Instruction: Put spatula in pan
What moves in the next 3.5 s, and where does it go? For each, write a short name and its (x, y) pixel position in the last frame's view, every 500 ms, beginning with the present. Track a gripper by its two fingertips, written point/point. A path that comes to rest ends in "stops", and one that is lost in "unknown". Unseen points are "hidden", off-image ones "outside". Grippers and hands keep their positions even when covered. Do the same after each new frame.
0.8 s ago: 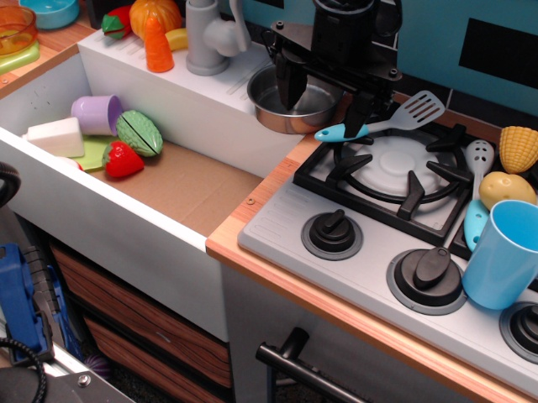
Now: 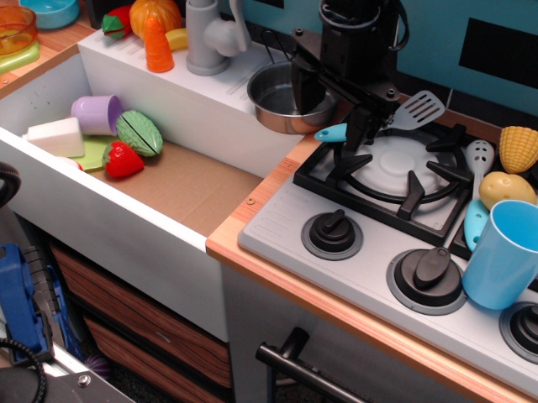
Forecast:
gray spatula with blue handle: (382, 123) (382, 123) (382, 123) (373, 114) (360, 102) (342, 88) (311, 84) (291, 98)
black robot gripper: (303, 115)/(352, 150) (310, 116)/(353, 150) (316, 121)/(354, 153) (316, 130)/(342, 152) (308, 126)/(333, 142) (294, 115)/(322, 129) (261, 96)/(292, 111) (227, 87)/(264, 102)

